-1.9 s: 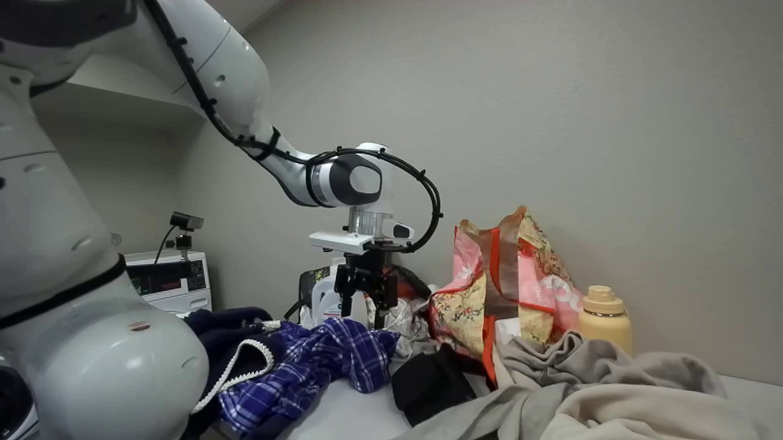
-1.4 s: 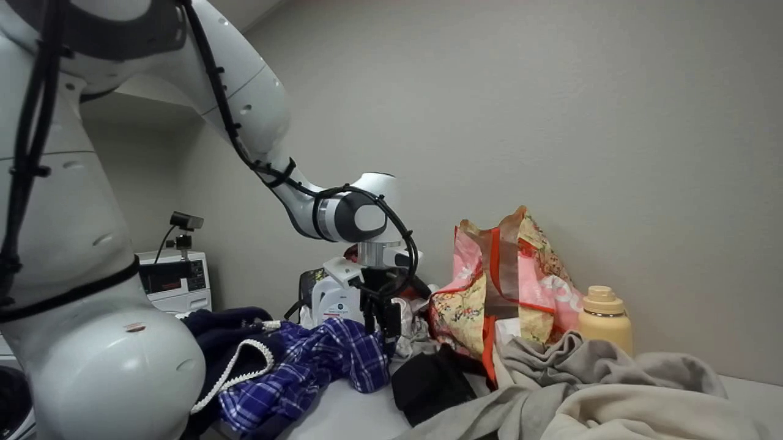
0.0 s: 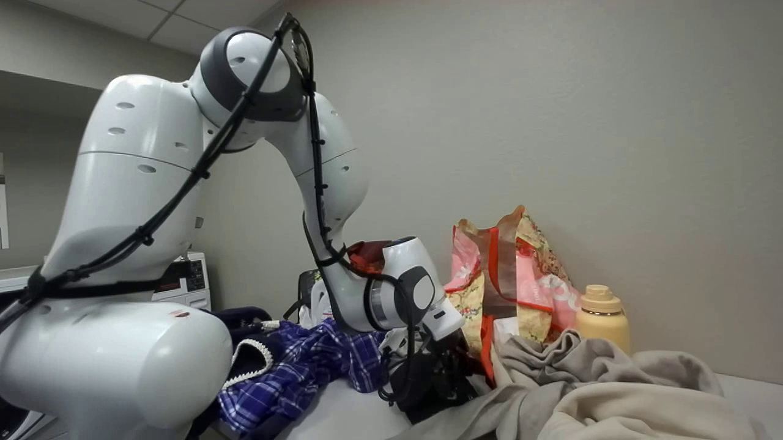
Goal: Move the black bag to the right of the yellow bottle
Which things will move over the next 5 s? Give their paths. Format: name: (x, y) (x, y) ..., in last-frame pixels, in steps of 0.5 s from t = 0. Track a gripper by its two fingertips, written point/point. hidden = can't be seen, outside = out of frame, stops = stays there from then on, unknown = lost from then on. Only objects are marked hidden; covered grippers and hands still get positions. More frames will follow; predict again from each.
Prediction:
black waist bag: (433, 385) (422, 389) (416, 387) (416, 386) (417, 384) (417, 384) (417, 384) (417, 384) (417, 384) (416, 384) (417, 375)
gripper: (460, 402)/(467, 374) (413, 401)/(425, 375) (409, 395)/(416, 381) (405, 390)/(412, 379) (404, 345)/(411, 332) (403, 298)/(409, 287) (376, 351)/(392, 329) (381, 375)/(403, 355) (386, 380)/(410, 362) (389, 382)/(405, 370) (393, 378)/(397, 375)

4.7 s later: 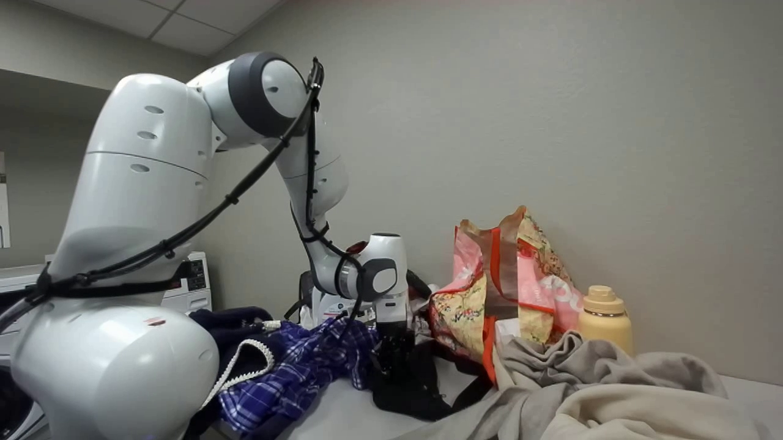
black waist bag: (416, 384) (419, 367) (421, 350) (431, 318) (455, 286) (463, 284) (475, 278) (538, 246) (582, 207) (609, 170) (635, 161)
gripper: (390, 381)/(401, 373) (397, 373)/(399, 371) (402, 343)/(404, 340) (415, 297)/(417, 293) (440, 258)/(442, 255) (444, 260)/(446, 256) (450, 259)/(452, 256) (523, 210)/(526, 206) (596, 163)/(599, 159) (605, 134)/(609, 130) (631, 90)/(636, 86)

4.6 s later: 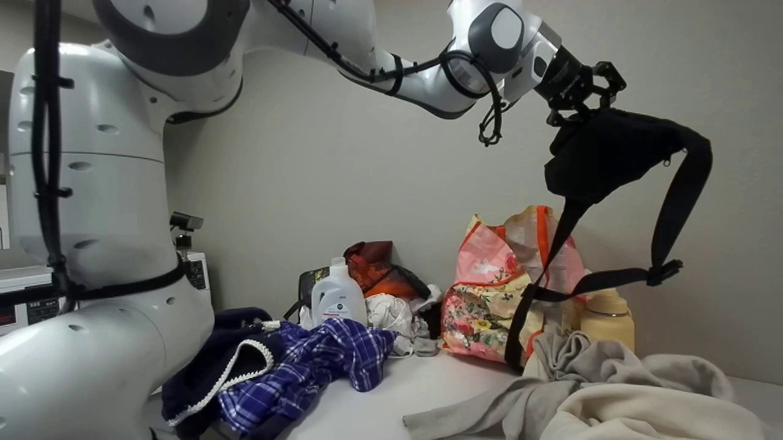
black waist bag: (614, 163) (641, 160) (667, 158) (679, 186) (682, 234) (689, 303) (697, 375) stops
gripper: (607, 125)/(611, 121) (647, 79)/(651, 74) (679, 88)/(683, 83) (643, 158)/(647, 154) (657, 200)/(661, 197) (655, 227)/(669, 215) (636, 202)/(666, 169) (604, 138)/(629, 101) (553, 125)/(572, 94) (506, 165)/(523, 142) (488, 214)/(496, 191)

